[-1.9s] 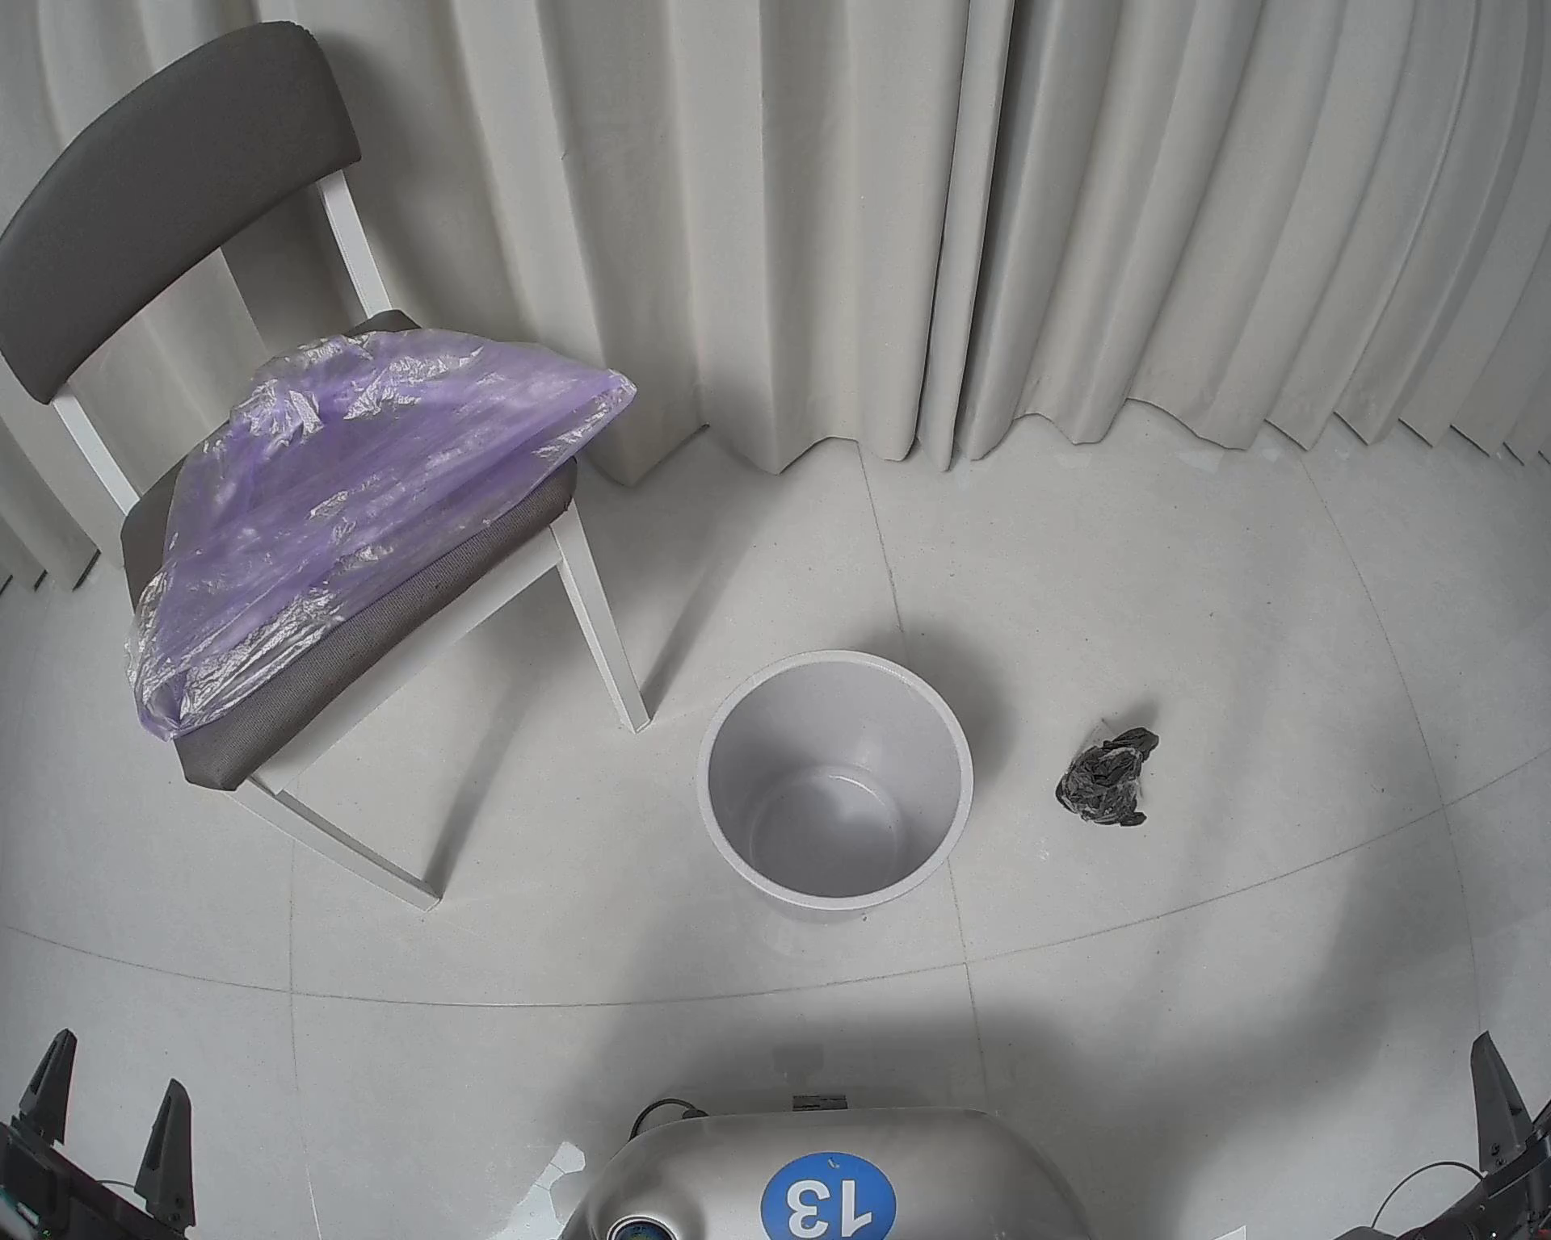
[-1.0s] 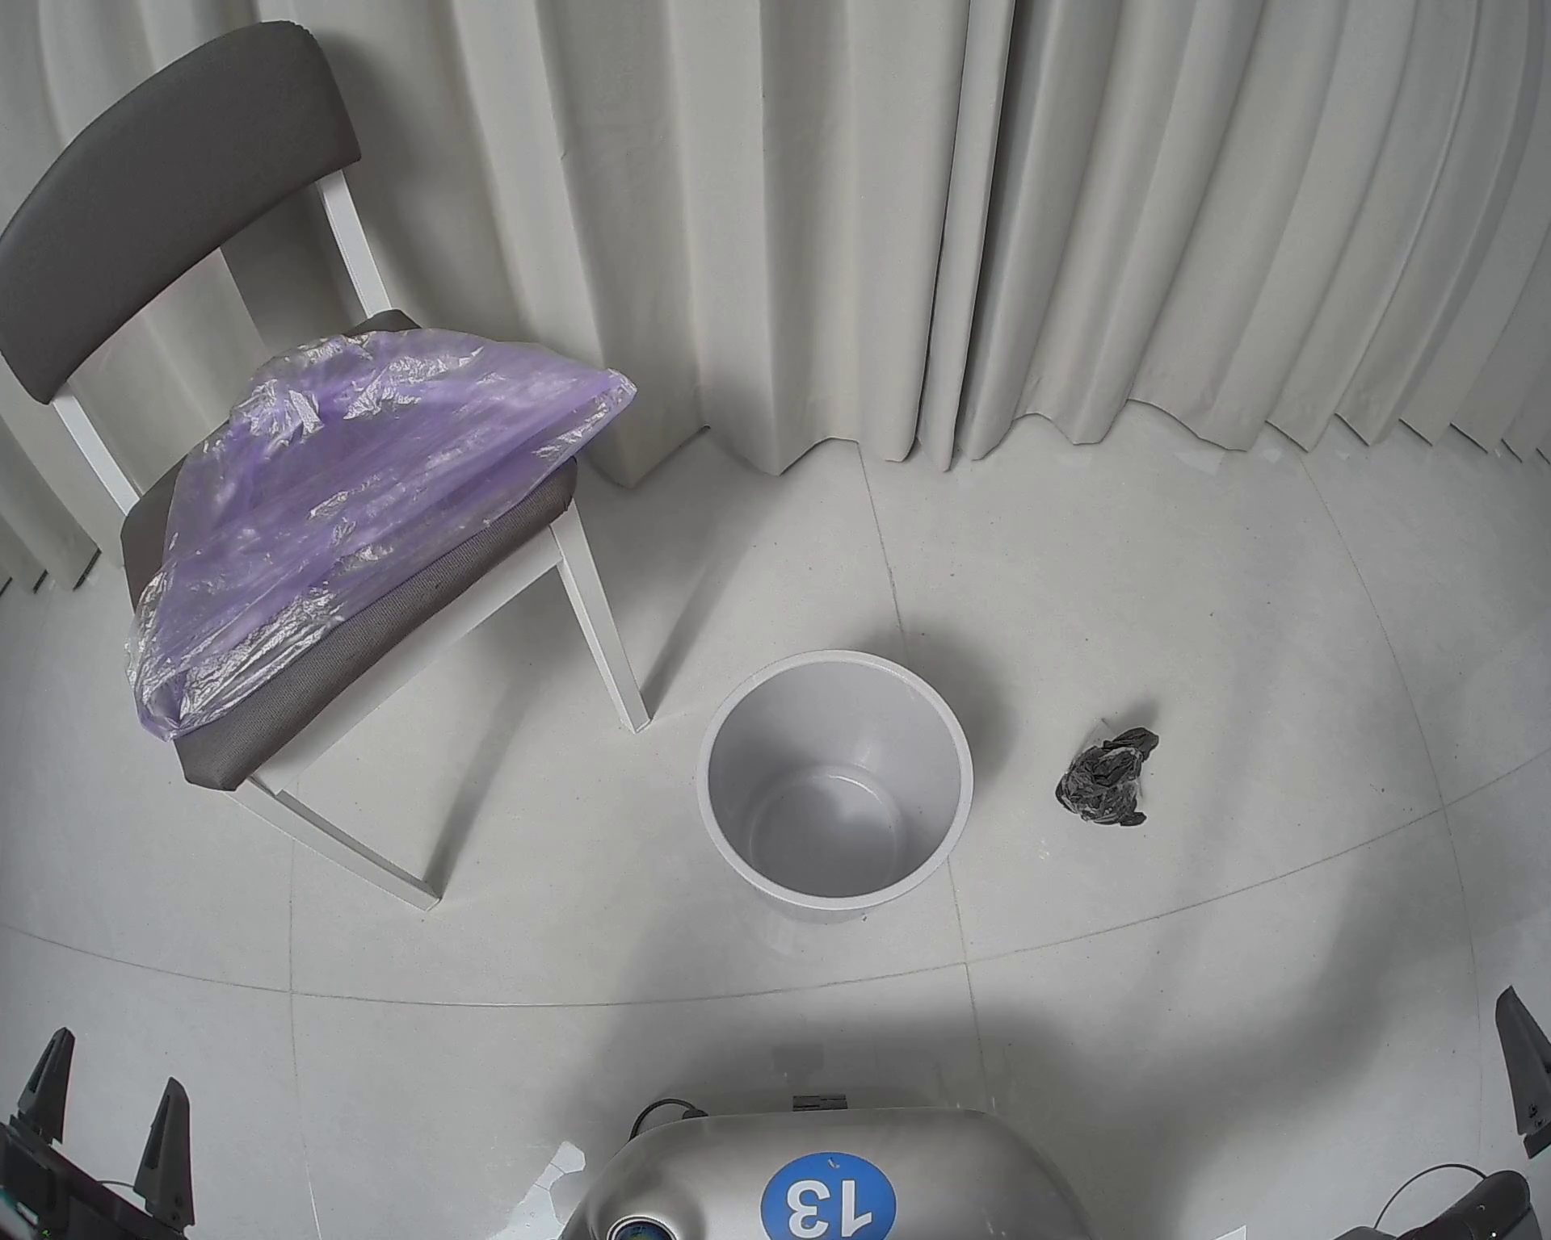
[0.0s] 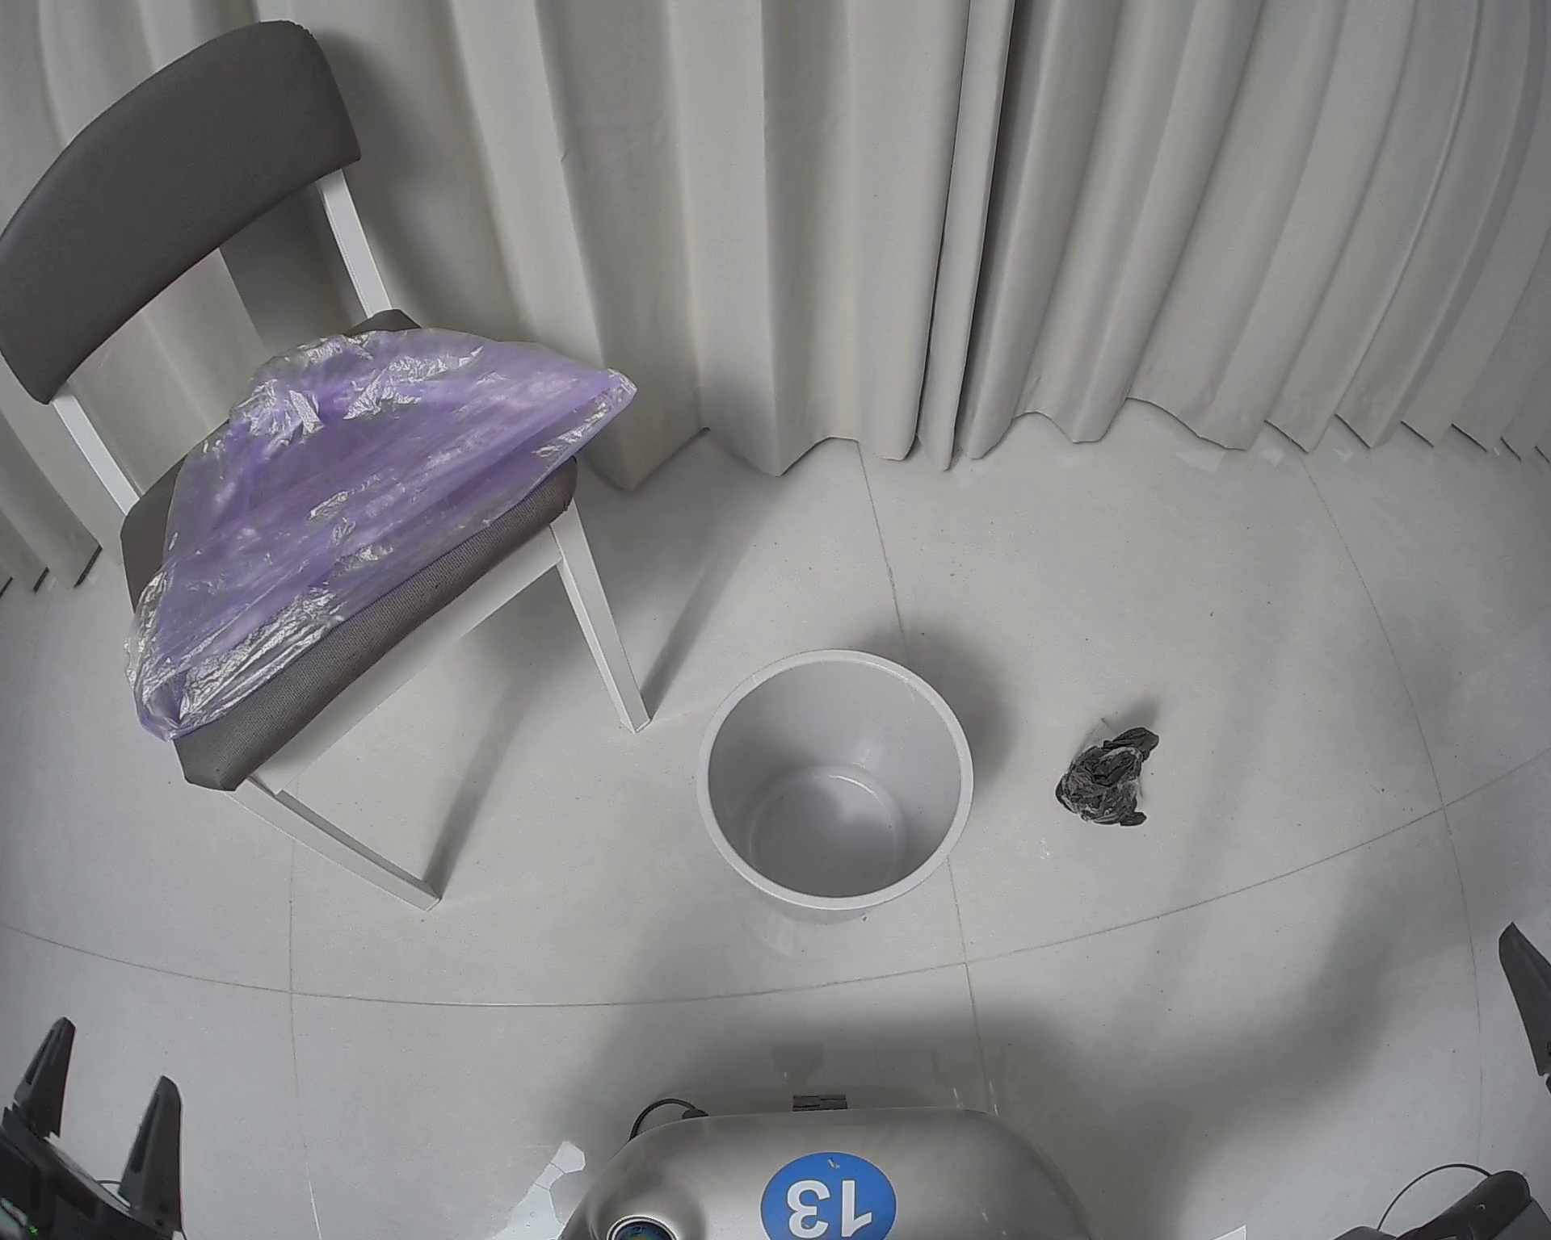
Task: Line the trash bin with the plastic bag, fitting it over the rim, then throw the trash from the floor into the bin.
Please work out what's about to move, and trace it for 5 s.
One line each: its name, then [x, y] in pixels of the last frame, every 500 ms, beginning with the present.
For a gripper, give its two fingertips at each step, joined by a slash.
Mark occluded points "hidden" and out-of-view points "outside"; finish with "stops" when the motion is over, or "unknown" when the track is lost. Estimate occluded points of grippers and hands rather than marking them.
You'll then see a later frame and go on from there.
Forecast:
robot's left gripper: [74, 1026]/[174, 1087] [5, 946]/[104, 1015] outside/[82, 925] outside/[73, 786] [5, 724]/[119, 771] [54, 667]/[164, 714] [48, 692]/[151, 750] [49, 686]/[149, 753] [63, 670]/[158, 736] [68, 632]/[158, 701] [81, 633]/[169, 700]
robot's right gripper: [1506, 927]/outside [1528, 864]/outside [1515, 799]/outside [1473, 681]/[1531, 633] [1471, 653]/[1533, 623] [1458, 714]/[1528, 655] [1500, 763]/outside [1480, 795]/outside [1482, 784]/outside [1465, 803]/outside [1459, 804]/outside

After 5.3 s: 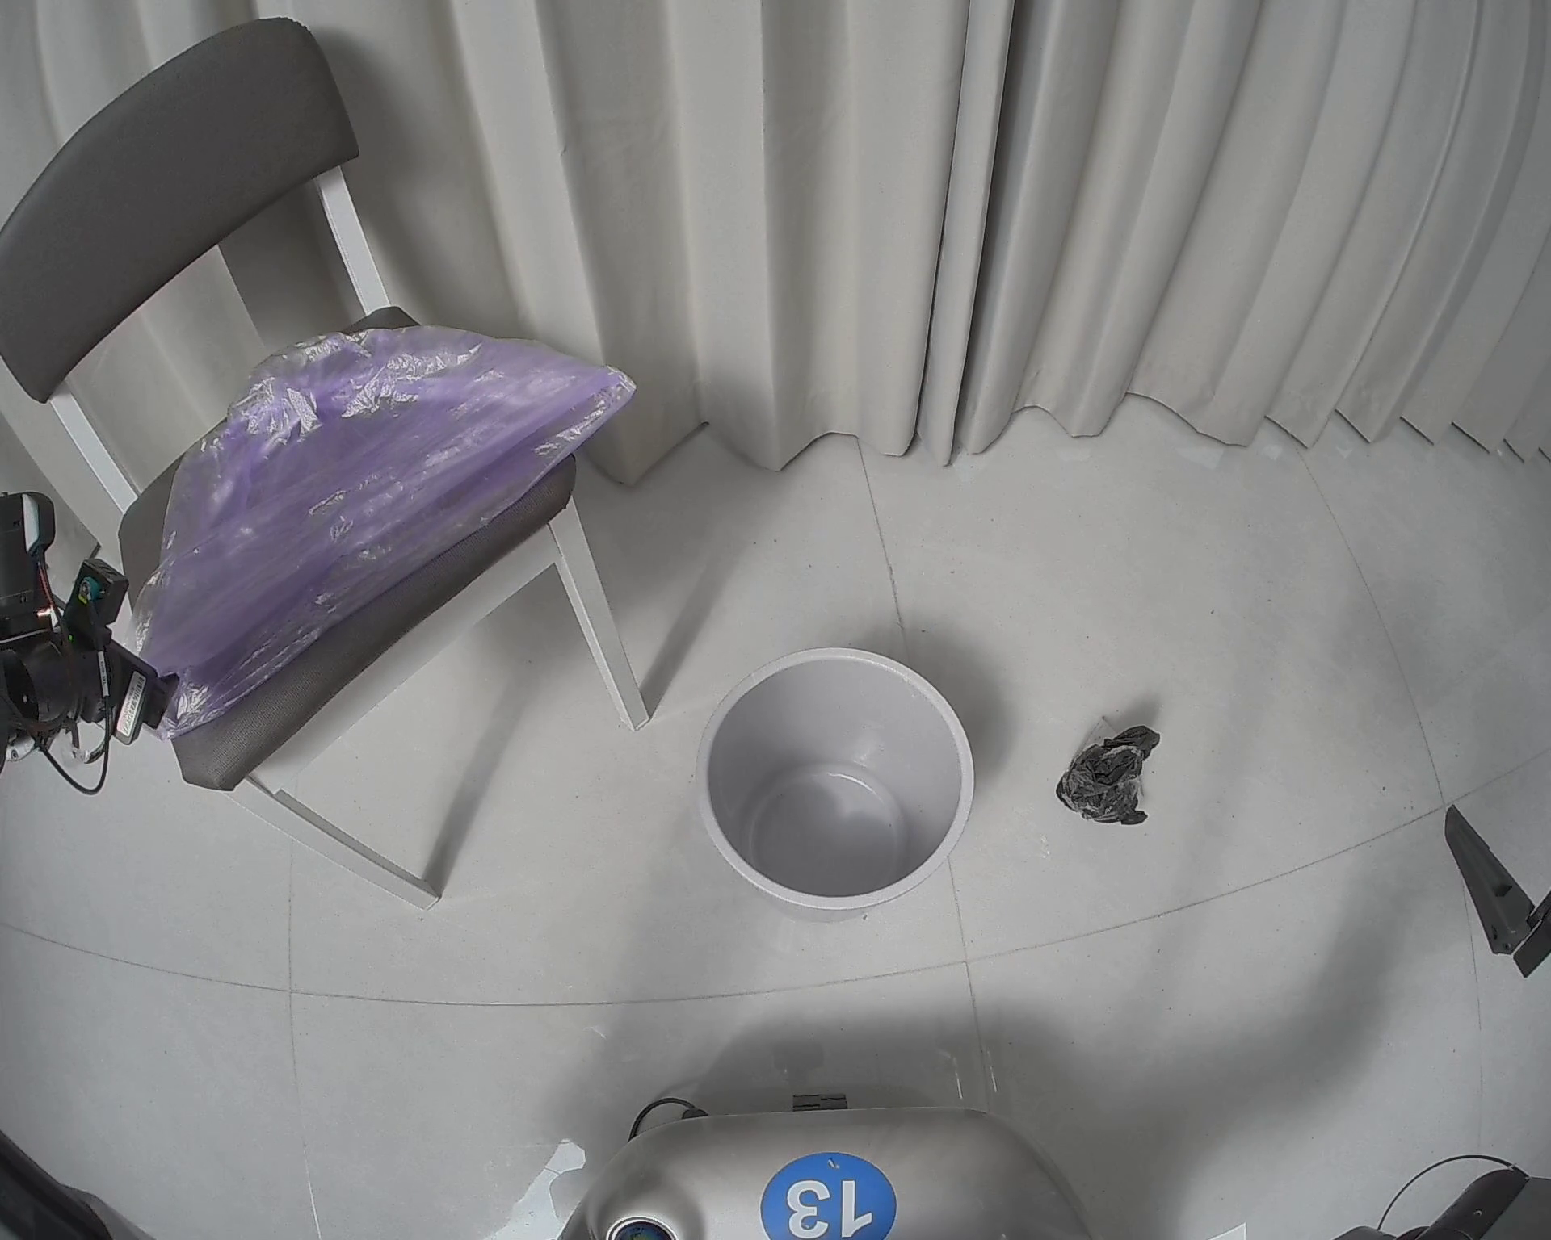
purple plastic bag: [349, 494] [357, 481] [366, 467] [365, 469] [363, 479] [362, 509] [391, 467] [470, 395] [594, 393] [700, 389] [727, 376]
robot's left gripper: [91, 626]/[170, 685] [133, 649]/[137, 652] [151, 576]/[156, 577] [145, 493]/[150, 493] [123, 508]/[128, 507] [127, 524]/[131, 522] [227, 319]/[232, 315] [372, 109]/[378, 104] [493, 71]/[501, 68] outside outside
robot's right gripper: [1452, 814]/outside [1447, 820]/[1549, 697] [1444, 820]/[1547, 693] [1448, 820]/[1549, 692] [1458, 807]/outside [1450, 826]/[1548, 702] [1401, 811]/[1472, 723] [1327, 767]/[1397, 695] [1305, 749]/[1379, 681] [1269, 709]/[1351, 670] [1193, 689]/[1283, 675]

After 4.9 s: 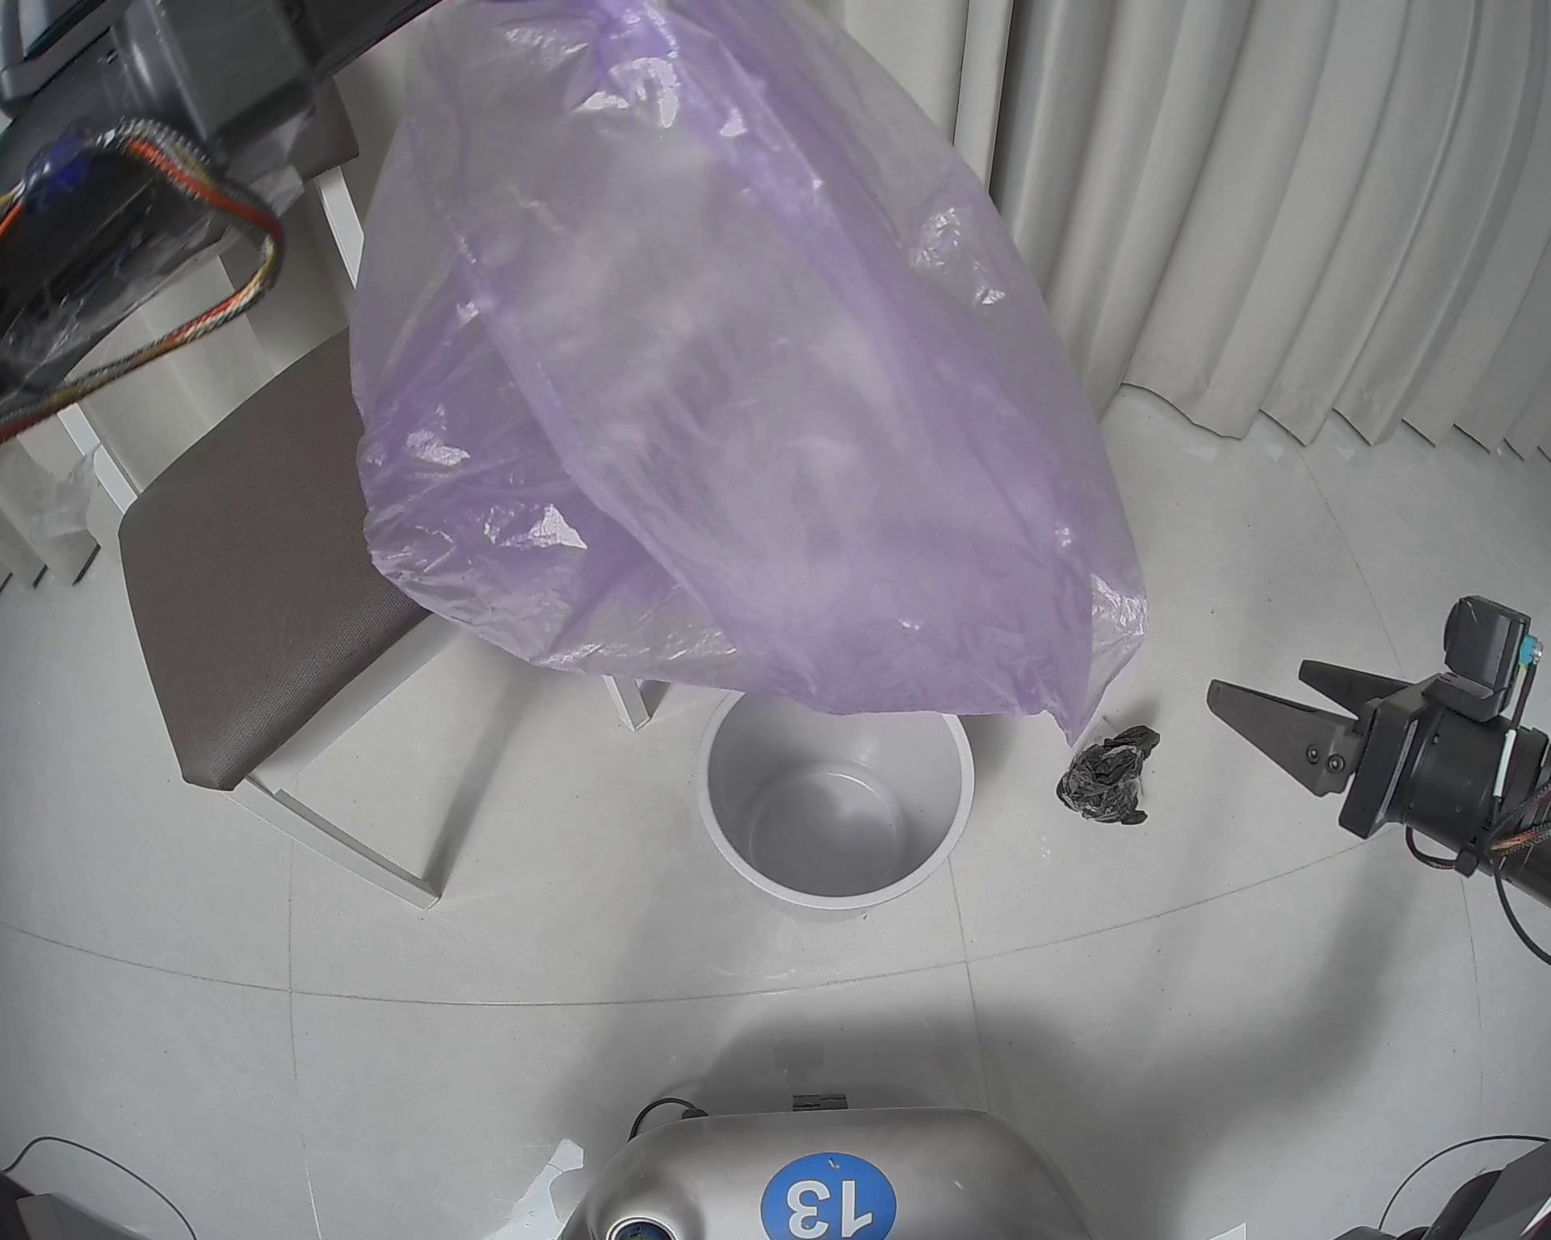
purple plastic bag: [727, 378] [725, 368] [729, 354] [734, 339] [738, 326] [711, 328] [703, 339] [728, 338] [761, 329] [763, 327] [751, 339]
robot's right gripper: [1208, 692]/[1296, 677] [1137, 663]/[1233, 660] [1074, 589]/[1174, 617] [1047, 549]/[1134, 613] [1058, 532]/[1122, 615] [1107, 561]/[1139, 634] [1043, 631]/[1081, 686] [1037, 628]/[1077, 679] [1045, 585]/[1086, 637] [1052, 564]/[1095, 613] [1049, 571]/[1095, 617]

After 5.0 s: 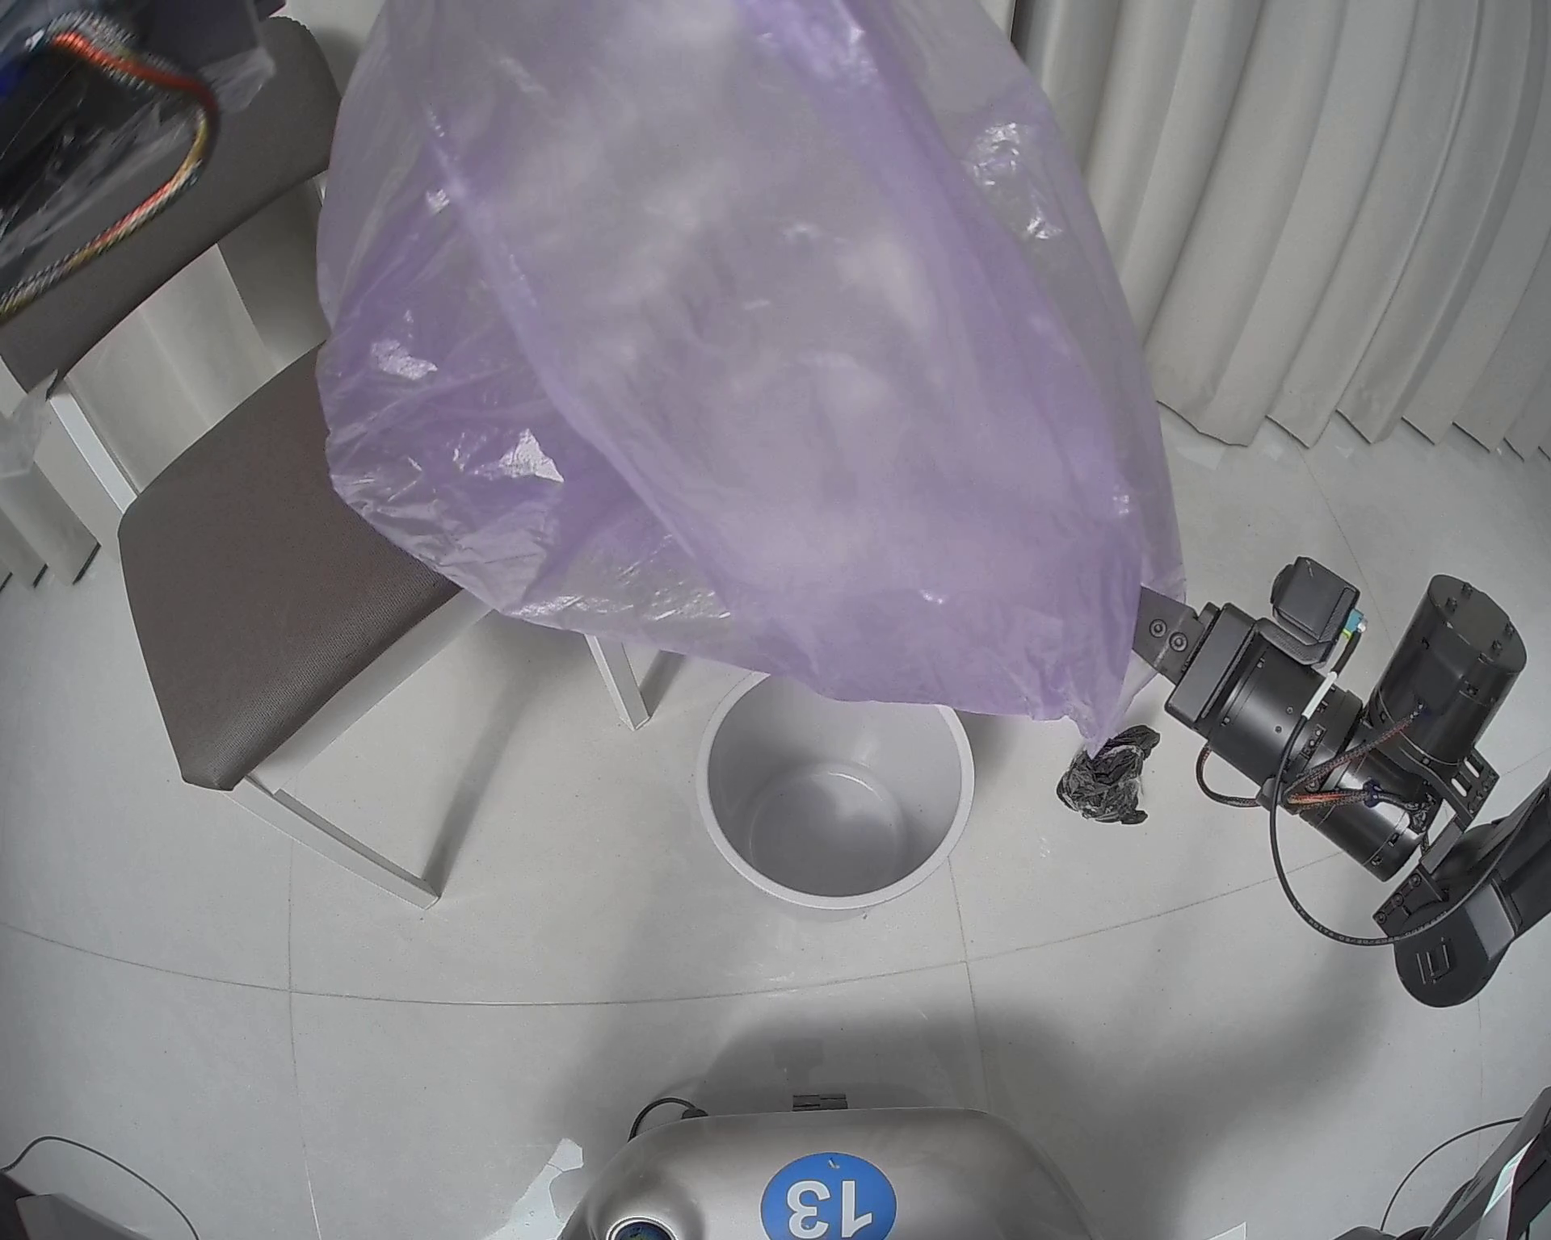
purple plastic bag: [751, 339] [731, 331] [721, 367] [753, 580] [784, 793] [815, 950] [845, 881] [875, 811] [895, 761] [869, 792] [836, 818]
robot's left gripper: outside outside outside outside [347, 793]/[351, 802] [433, 908]/[438, 918] [701, 687]/[709, 693] [878, 625]/[886, 629] [857, 616]/[865, 619] [843, 667]/[850, 670] [821, 676]/[828, 678]
robot's right gripper: [1049, 571]/[1095, 617] [1042, 583]/[1091, 622] [1059, 614]/[1062, 616] [1081, 723]/[1086, 723] [1206, 772]/[1211, 769] [1220, 743]/[1224, 737] [1153, 705]/[1156, 699] [1037, 703]/[1041, 699] [1031, 675]/[1035, 672] [1002, 741]/[1006, 739] [947, 766]/[951, 764]

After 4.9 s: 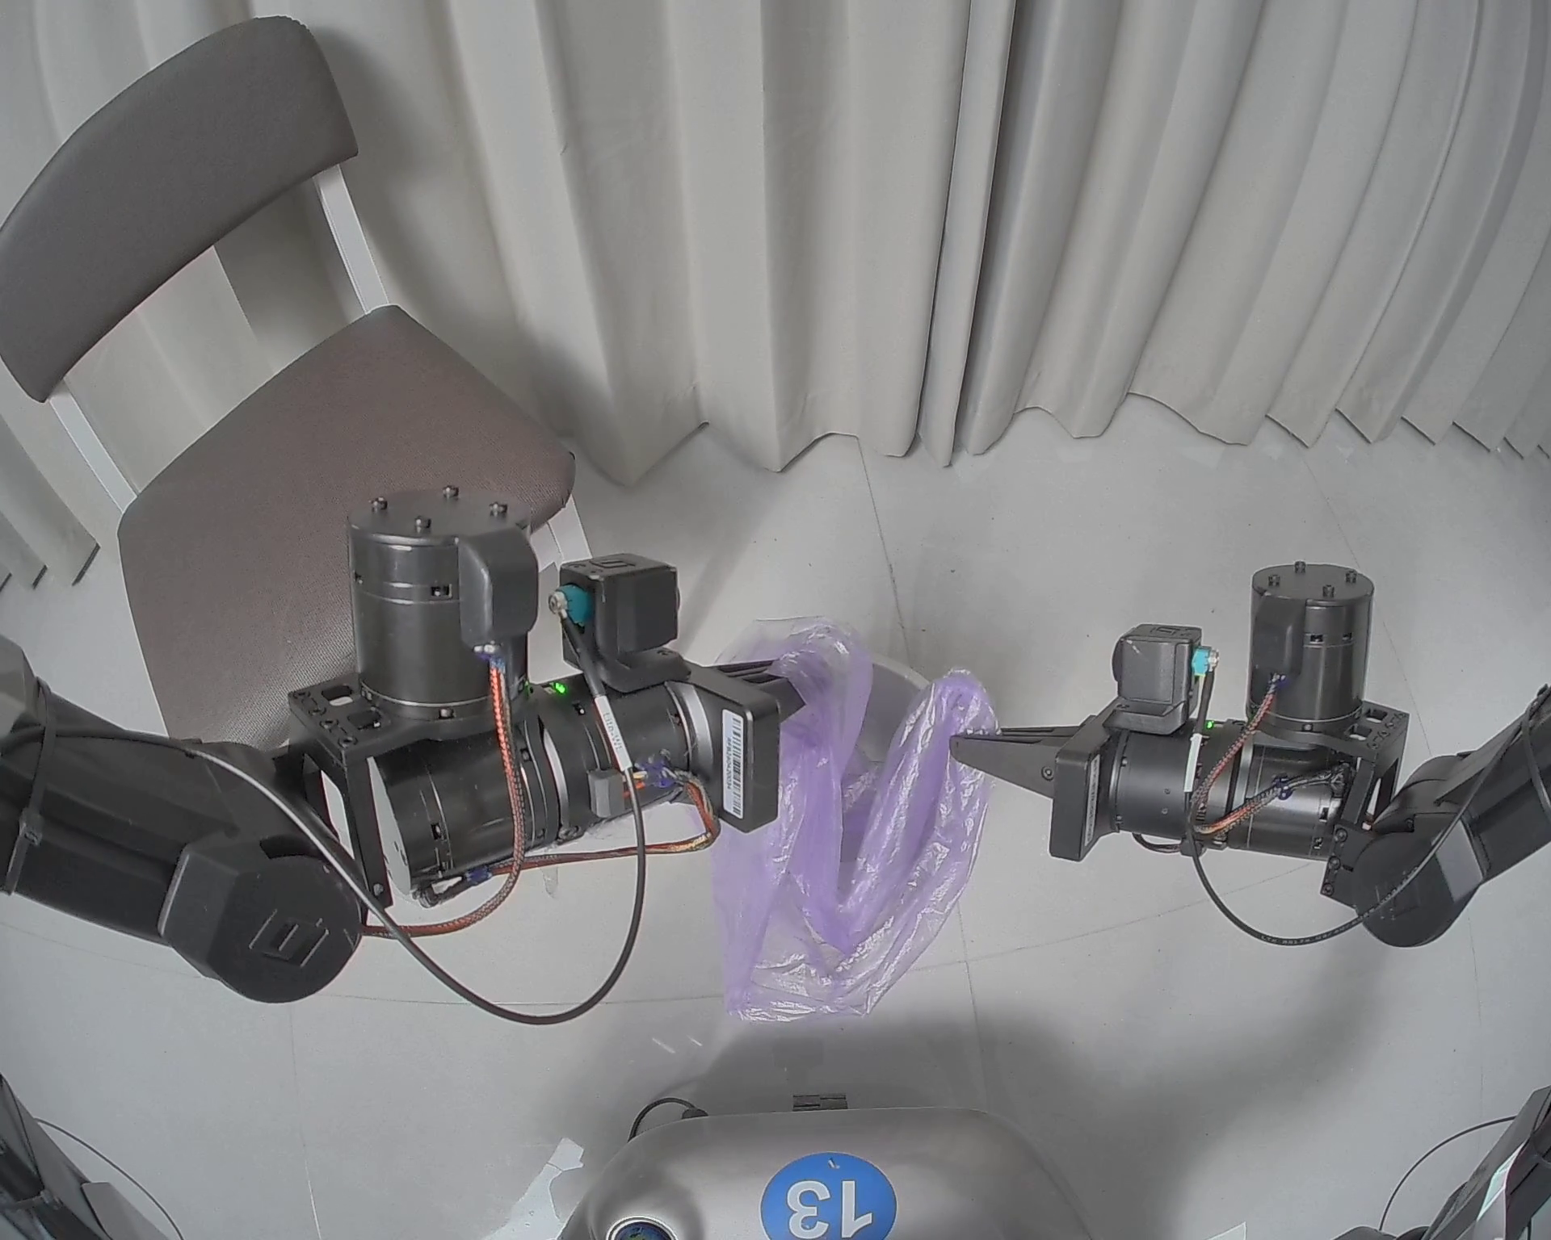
robot's left gripper: [817, 684]/[824, 687] [843, 689]/[849, 692] [888, 664]/[894, 666] [815, 636]/[821, 637] [694, 687]/[699, 687] [664, 723]/[668, 723] [612, 781]/[617, 782] [638, 774]/[643, 775] [639, 755]/[643, 755] [660, 785]/[665, 785] [672, 777]/[676, 777]
robot's right gripper: [951, 758]/[954, 756] [964, 764]/[968, 762] [1000, 779]/[1004, 778] [1002, 793]/[1005, 792] [1022, 803]/[1026, 803] [1069, 840]/[1074, 840] [1072, 853]/[1077, 853] [1063, 853]/[1068, 853] [1059, 829]/[1064, 829] [1057, 849]/[1061, 850] [1004, 864]/[1097, 867]

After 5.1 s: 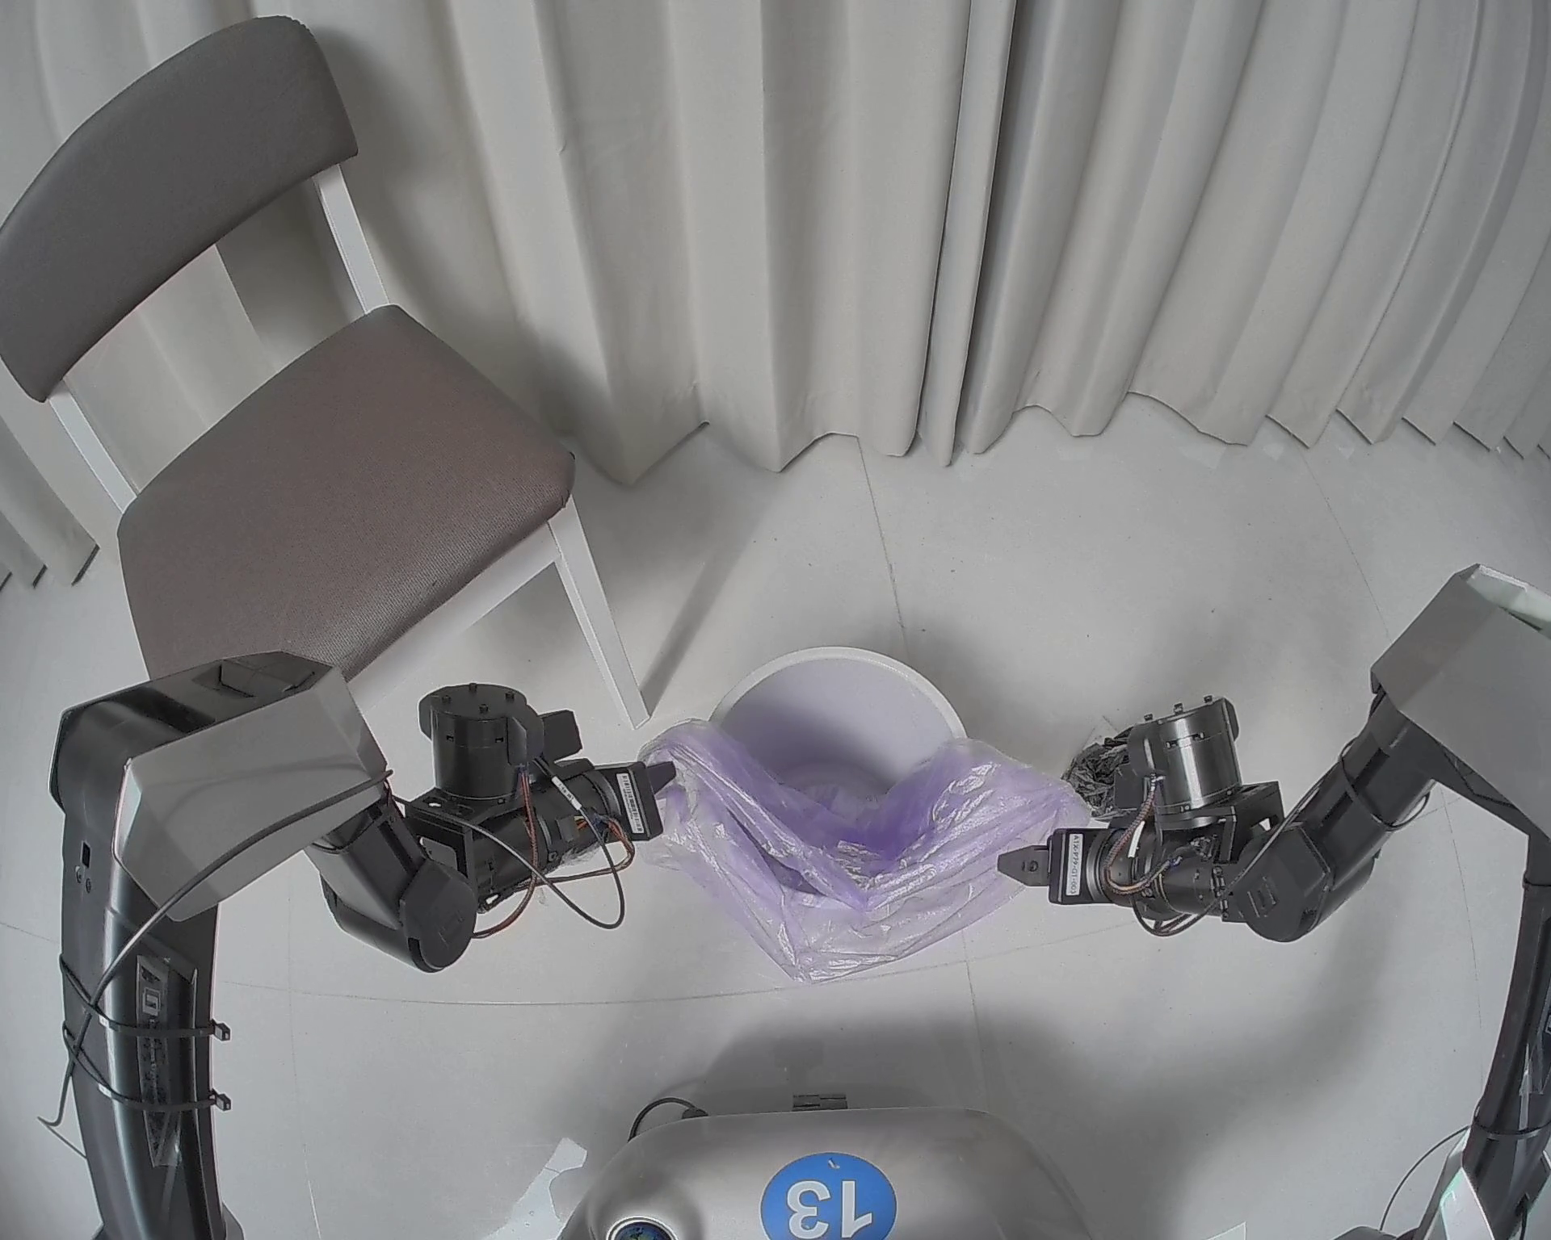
purple plastic bag: [851, 845] [851, 841] [849, 844] [838, 841] [832, 838] [826, 834] [831, 818] [842, 793] [853, 768] [847, 760] [834, 760]
robot's left gripper: [670, 775]/[675, 774] [664, 765]/[668, 765] [618, 773]/[704, 772] [614, 773]/[699, 772] [608, 772]/[692, 771] [603, 770]/[687, 770] [599, 766]/[682, 766] [597, 757]/[681, 758] [589, 749]/[672, 749] stops
robot's right gripper: [1007, 867]/[1107, 867] [976, 894]/[1082, 831] [918, 962]/[970, 835] [921, 926]/[965, 810] [911, 913]/[954, 804] [920, 853]/[926, 840] [922, 783]/[925, 779] [932, 674]/[935, 670] [934, 594]/[938, 592] [921, 585]/[926, 583] [871, 601]/[964, 548]

